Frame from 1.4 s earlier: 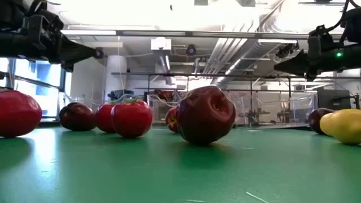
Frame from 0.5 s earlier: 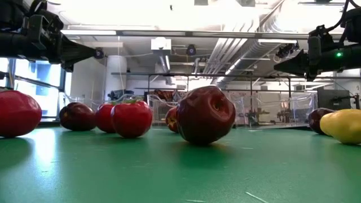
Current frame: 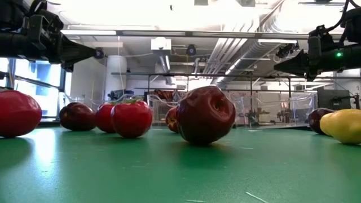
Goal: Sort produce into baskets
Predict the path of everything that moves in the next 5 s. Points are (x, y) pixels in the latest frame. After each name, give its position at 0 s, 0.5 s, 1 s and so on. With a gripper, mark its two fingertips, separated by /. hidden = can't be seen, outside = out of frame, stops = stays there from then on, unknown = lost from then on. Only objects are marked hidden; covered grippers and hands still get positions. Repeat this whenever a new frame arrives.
robot's left gripper: (96, 52)/(96, 52) (96, 52)/(96, 52) (92, 31)/(92, 31) (101, 24)/(101, 24) (111, 50)/(111, 50) (119, 24)/(119, 24) (142, 30)/(142, 30) (150, 44)/(150, 43) (143, 34)/(139, 30) (138, 70)/(130, 63) (143, 84)/(136, 77)

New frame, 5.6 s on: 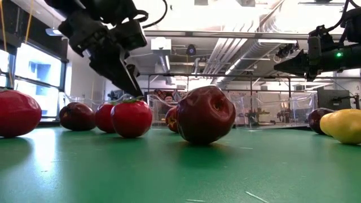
red tomato: (131, 118) (130, 119) (132, 118) (138, 114) (157, 97) (177, 67) (182, 75) (183, 93) (182, 105) (178, 109) (174, 113)
robot's left gripper: (141, 99)/(134, 93) (140, 106)/(132, 102) (139, 105)/(136, 104) (144, 99)/(144, 99) (160, 83)/(160, 83) (180, 53)/(180, 53) (185, 63)/(185, 63) (190, 87)/(190, 87) (184, 104)/(184, 104) (180, 108)/(180, 108) (174, 110)/(174, 110)

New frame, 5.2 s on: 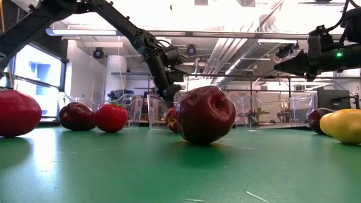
red tomato: (172, 115) (169, 116) (166, 117) stops
robot's left gripper: (172, 110)/(172, 110) (168, 108)/(168, 108) (166, 108)/(166, 108) (173, 98)/(176, 100) (185, 83)/(188, 84) (197, 74)/(197, 74) (198, 66)/(198, 66) (183, 50)/(183, 50) (173, 27)/(173, 27) (173, 22)/(173, 22) (168, 29)/(168, 29)

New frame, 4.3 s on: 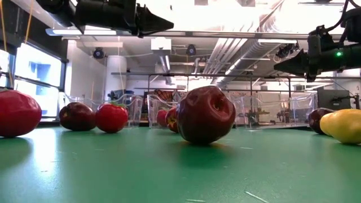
yellow lemon: (336, 125) (336, 125) (336, 125) (336, 125) (336, 125) (336, 125) (336, 125) (336, 125) (334, 125) (330, 125) (326, 125)
robot's left gripper: (173, 25)/(173, 25) (170, 19)/(170, 19) (165, 22)/(165, 22) (164, 28)/(164, 28) (164, 28)/(164, 28) (164, 30)/(164, 30) (164, 33)/(164, 33) (164, 37)/(164, 37) stops
robot's right gripper: (274, 69)/(274, 69) (274, 66)/(274, 66) (270, 75)/(270, 75) (261, 80)/(261, 80) (283, 73)/(287, 75) (310, 91)/(325, 94) (315, 108)/(333, 106) (325, 116)/(344, 110) (323, 124)/(342, 115) (323, 133)/(340, 123) (324, 135)/(335, 127)

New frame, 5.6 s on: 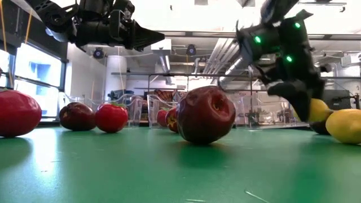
yellow lemon: (312, 111) (264, 76) (251, 99) (239, 106) (236, 118) (238, 121) stops
robot's left gripper: (164, 37)/(164, 37) (164, 37)/(164, 37) (164, 37)/(164, 37) (164, 36)/(164, 36) (164, 36)/(164, 36) (164, 36)/(164, 36) (164, 39)/(164, 39) (164, 39)/(164, 39) (163, 50)/(163, 50) (156, 68)/(156, 68) (161, 51)/(161, 51)
robot's right gripper: (303, 118)/(312, 111) (254, 84)/(264, 80) (242, 104)/(252, 104) (230, 106)/(240, 108) (230, 110)/(240, 111) (237, 104)/(240, 104) (232, 83)/(232, 83) (232, 76)/(232, 76) (225, 66)/(225, 66) (238, 68)/(238, 68) (241, 66)/(241, 66)

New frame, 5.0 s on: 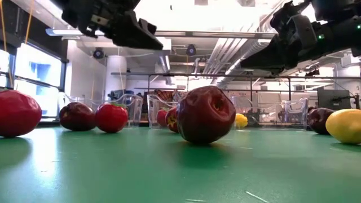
dark purple fruit: (78, 117) (78, 117) (78, 117) (78, 117) (79, 117) (80, 117) (81, 117) (82, 117) (83, 117) (84, 117) (86, 117)
robot's left gripper: (161, 49)/(161, 49) (120, 72)/(120, 71) (70, 92)/(66, 94) (66, 102)/(65, 105) (68, 104)/(67, 106) (69, 104)/(69, 107) (69, 104)/(69, 107) (66, 108)/(66, 108) (67, 102)/(67, 102) (65, 101)/(64, 103) (71, 105)/(69, 109)

